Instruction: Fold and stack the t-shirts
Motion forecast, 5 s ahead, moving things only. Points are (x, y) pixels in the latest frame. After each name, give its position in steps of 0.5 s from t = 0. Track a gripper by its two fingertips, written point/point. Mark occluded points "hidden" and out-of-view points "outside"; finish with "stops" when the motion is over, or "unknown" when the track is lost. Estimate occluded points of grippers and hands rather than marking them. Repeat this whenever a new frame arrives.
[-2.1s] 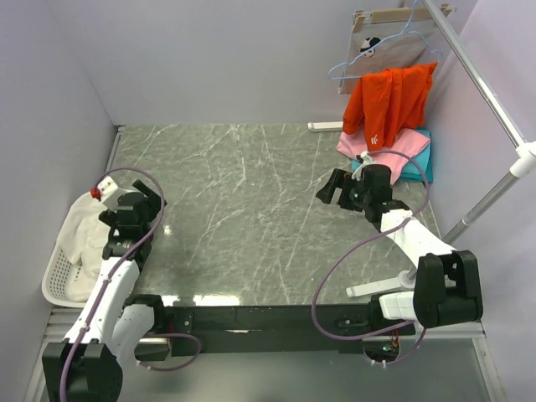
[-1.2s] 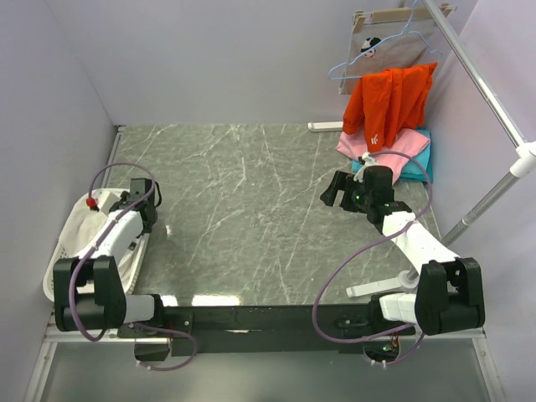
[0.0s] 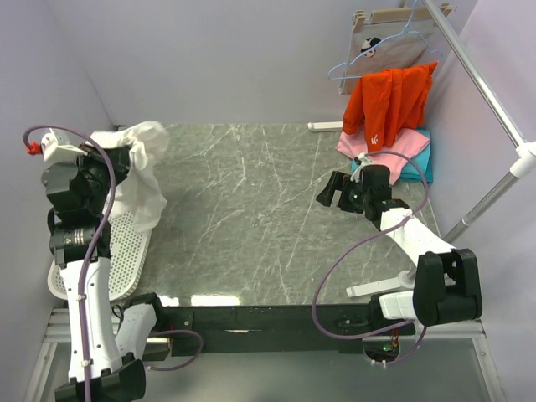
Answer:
white t-shirt with red print: (134, 176) (204, 211) (229, 228) (230, 227) (231, 225) (229, 224) (235, 222) (251, 223) (252, 224) (254, 219) (268, 186)
robot's left gripper: (127, 147)/(127, 147) (196, 179)/(197, 179) (249, 201)/(273, 200) (181, 190)/(206, 173) (175, 215)/(197, 197) (162, 218)/(180, 199) (164, 204)/(182, 185) (182, 199)/(203, 183) (195, 202)/(217, 189) (210, 196)/(210, 196) (187, 150)/(187, 150)
robot's right gripper: (318, 198)/(339, 203) (312, 192)/(334, 195) (303, 191)/(328, 190) (274, 201)/(298, 196) (235, 210)/(256, 196) (245, 194)/(245, 194) (270, 190)/(270, 190) (306, 204)/(326, 201) (278, 211)/(297, 204) (287, 205)/(287, 205) (325, 170)/(325, 170)

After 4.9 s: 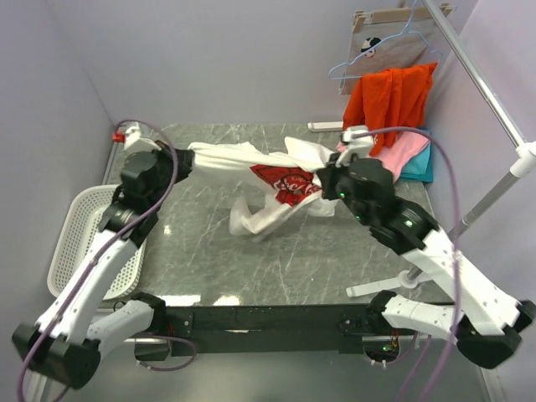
white t-shirt with red print: (270, 182) (257, 218) (251, 220) (266, 216) (272, 224) (272, 224) (272, 224) (272, 224) (272, 224) (273, 218) (275, 196)
robot's left gripper: (190, 151)/(190, 151) (191, 170)/(191, 170) (208, 151)/(208, 151) (255, 142)/(274, 141) (203, 180)/(228, 171) (214, 214)/(235, 204) (225, 210)/(244, 200) (230, 209)/(249, 200) (237, 209)/(249, 202) (247, 192)/(247, 192) (209, 148)/(213, 147)
robot's right gripper: (321, 170)/(321, 170) (308, 217)/(308, 217) (277, 247)/(277, 247) (249, 287)/(262, 273) (296, 199)/(319, 195) (288, 183)/(304, 186) (287, 184)/(303, 188) (297, 186)/(313, 191) (292, 188)/(292, 188) (311, 159)/(311, 159) (341, 158)/(341, 158)

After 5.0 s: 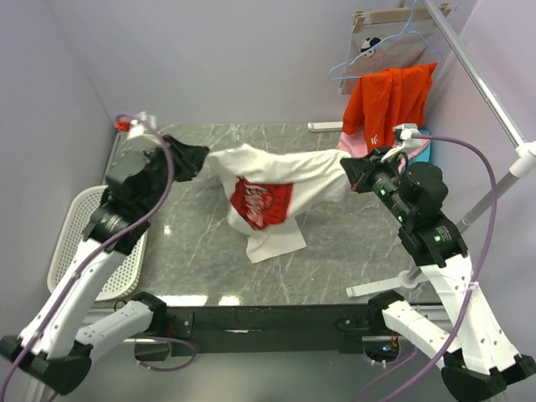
white t-shirt with red print: (275, 194) (295, 215) (295, 215) (295, 215) (291, 213) (274, 214) (260, 247) (260, 259) (266, 248) (264, 227) (264, 230)
robot's left gripper: (203, 148)/(208, 147) (201, 191)/(216, 187) (199, 220)/(218, 213) (209, 222)/(215, 220) (211, 211)/(211, 211) (153, 163)/(153, 163) (96, 177)/(96, 177) (158, 169)/(158, 169) (188, 167)/(188, 167) (176, 155)/(176, 155) (180, 165)/(181, 165)
robot's right gripper: (343, 158)/(343, 158) (344, 169)/(344, 169) (341, 171)/(341, 171) (338, 175)/(338, 175) (341, 176)/(341, 176) (370, 174)/(370, 174) (416, 182)/(416, 182) (349, 153)/(349, 153) (322, 157)/(322, 157) (326, 155)/(326, 155) (300, 216)/(313, 215)

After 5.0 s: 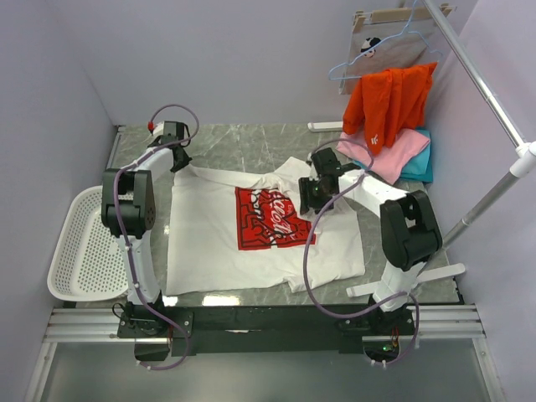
white t-shirt with red print: (264, 230) (264, 230) (264, 230) (264, 230) (264, 229) (263, 219) (260, 207) (257, 203) (253, 206) (252, 215) (253, 219)
orange garment: (389, 105) (389, 105) (388, 103) (388, 102) (387, 100) (388, 95) (386, 97) (376, 96) (367, 97) stops
blue wire hanger: (388, 50) (388, 50) (387, 50) (387, 48) (386, 46) (384, 43) (384, 42) (380, 37) (372, 36) stops
robot's left gripper: (180, 166)/(181, 166) (183, 167)/(184, 166) (184, 167)/(184, 166) (184, 167)/(184, 167) (183, 167)/(183, 167) (172, 153)/(173, 153) (170, 146)/(170, 146) (167, 146)/(167, 145) (166, 149)/(166, 149) (173, 164)/(173, 164) (172, 186)/(173, 186)
robot's right gripper: (302, 213)/(315, 212) (323, 172)/(336, 175) (331, 164)/(343, 169) (328, 171)/(338, 174) (329, 167)/(329, 167) (334, 119)/(334, 119) (331, 110)/(331, 110) (326, 92)/(326, 92) (319, 124)/(319, 124) (318, 147)/(318, 147) (321, 175)/(321, 175)

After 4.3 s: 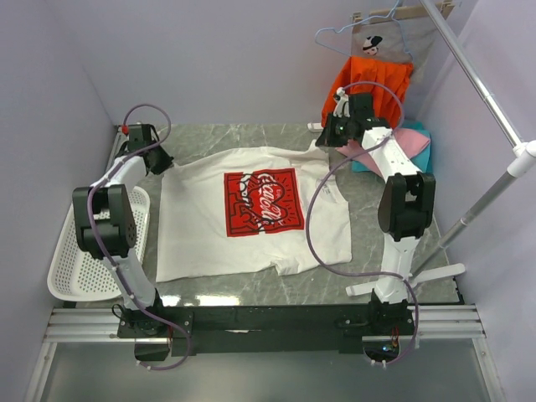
white t-shirt with red print: (252, 214) (252, 217) (253, 221) (253, 224) (253, 224) (253, 224) (255, 221) (257, 227) (256, 228) (254, 228) (248, 228)
robot's left gripper: (172, 164)/(172, 164) (178, 171)/(179, 171) (157, 198)/(158, 198) (154, 214)/(168, 203) (168, 189)/(184, 175) (179, 199)/(193, 187) (184, 186)/(191, 180) (176, 191)/(185, 184) (169, 195)/(180, 187) stops
robot's right gripper: (316, 144)/(316, 144) (318, 159)/(318, 159) (341, 193)/(341, 193) (341, 200)/(357, 205) (323, 184)/(336, 187) (313, 186)/(325, 190) (331, 194)/(331, 194) (349, 200)/(353, 201) (343, 190)/(360, 197) (332, 190)/(332, 190) (306, 188)/(306, 188)

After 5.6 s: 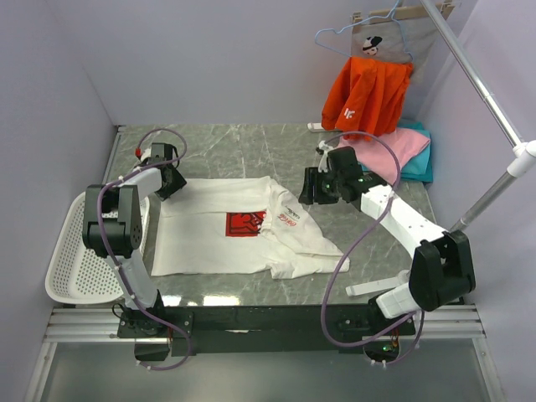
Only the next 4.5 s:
white t-shirt with red print: (242, 229) (242, 229) (242, 229) (242, 229) (244, 228) (252, 227) stops
robot's left gripper: (169, 196)/(180, 187) (169, 195)/(180, 187) (170, 195)/(186, 182) stops
robot's right gripper: (299, 201)/(313, 200) (283, 219)/(296, 214) (271, 218)/(285, 213) (274, 226)/(283, 223) (311, 212)/(311, 212) (347, 194)/(365, 197) (307, 210)/(322, 215) (300, 216)/(313, 223) (311, 214)/(311, 214) (351, 180)/(351, 180)

